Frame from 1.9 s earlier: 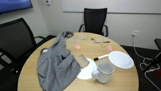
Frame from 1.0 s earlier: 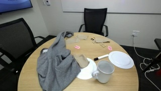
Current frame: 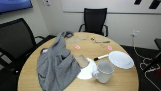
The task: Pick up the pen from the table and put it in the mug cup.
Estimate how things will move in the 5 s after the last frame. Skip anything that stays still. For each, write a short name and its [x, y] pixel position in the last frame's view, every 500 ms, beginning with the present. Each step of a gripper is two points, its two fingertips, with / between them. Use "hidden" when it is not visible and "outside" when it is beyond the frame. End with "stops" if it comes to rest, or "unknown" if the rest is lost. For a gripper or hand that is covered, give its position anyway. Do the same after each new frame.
gripper: [137, 4]/[151, 8] [120, 17]/[130, 24] [115, 26]/[121, 34] [114, 32]/[121, 40] [113, 34]/[121, 42] [108, 39]/[116, 46] [105, 46]/[112, 53] [103, 50]/[110, 57] [102, 53]/[108, 60] [102, 55]/[106, 60] [102, 57]/[103, 59]

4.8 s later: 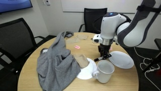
white marker pen with black cap: [101, 58] [100, 58] [97, 53] [95, 47] [94, 41] [94, 41] [93, 42] [87, 47] [84, 48] [81, 49] [81, 49]
gripper: [102, 57]/[104, 60] [101, 57]/[102, 59] [97, 52]/[98, 54] [96, 46]/[97, 48] [94, 40]/[95, 42] [95, 40]/[95, 42] [93, 42]/[94, 44] [88, 47]/[90, 48] [84, 47]/[86, 49] [82, 50]/[84, 51] [82, 50]/[84, 52]

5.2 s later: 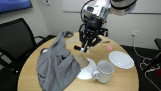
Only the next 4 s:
white marker pen with black cap: [82, 50] [85, 49] [96, 52] [107, 56] [108, 61] [108, 68] [106, 69] [108, 72] [106, 70]
gripper: [82, 51]/[85, 52] [84, 51]/[88, 53] [94, 55]/[98, 56] [105, 60]/[110, 60] [106, 65]/[111, 65] [105, 66]/[111, 66] [99, 65]/[115, 65] [92, 56]/[113, 56] [88, 42]/[110, 42]

